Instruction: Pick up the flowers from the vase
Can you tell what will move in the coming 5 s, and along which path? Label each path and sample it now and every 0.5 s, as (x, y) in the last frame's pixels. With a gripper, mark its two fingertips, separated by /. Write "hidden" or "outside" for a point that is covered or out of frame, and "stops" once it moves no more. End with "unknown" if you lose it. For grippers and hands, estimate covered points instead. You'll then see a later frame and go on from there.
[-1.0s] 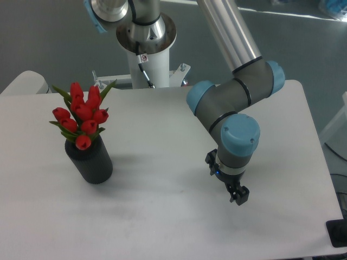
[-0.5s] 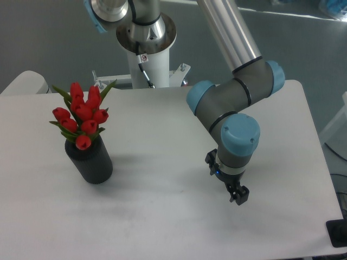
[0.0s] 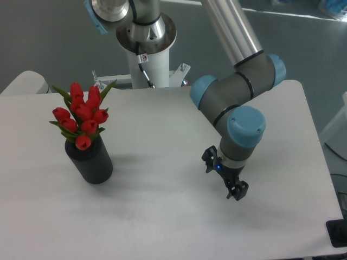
red tulip bouquet: (83, 119) (83, 119) (83, 119) (83, 119) (83, 119) (83, 119) (83, 119) (79, 119) (74, 119) (68, 119) (68, 122)
black cylindrical vase: (89, 157) (89, 157) (89, 157) (89, 157) (89, 157) (89, 157) (89, 157) (89, 157) (89, 157) (88, 157) (85, 151)
gripper: (229, 195)/(209, 172) (212, 186)/(193, 162) (188, 170)/(172, 146) (161, 162)/(144, 138) (143, 153)/(126, 128) (121, 147)/(105, 121) (110, 146)/(95, 119) (95, 143)/(81, 116) (86, 143)/(73, 114) (78, 139)/(70, 122) (78, 135)/(74, 128)

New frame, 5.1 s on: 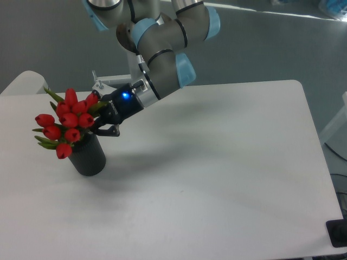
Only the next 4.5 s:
red tulip bouquet: (68, 123) (69, 116) (69, 105) (79, 98) (92, 90) (103, 84) (131, 92) (156, 122) (171, 155) (186, 188)
black cylindrical vase: (83, 149) (82, 149) (81, 149) (80, 150) (78, 152) stops
gripper: (77, 135)/(74, 127) (75, 128)/(71, 120) (73, 117)/(68, 109) (81, 112)/(75, 103) (90, 104)/(84, 94) (97, 98)/(90, 89) (121, 103)/(114, 94) (177, 148)/(169, 141) (208, 178)/(202, 174) (205, 184)/(199, 180)

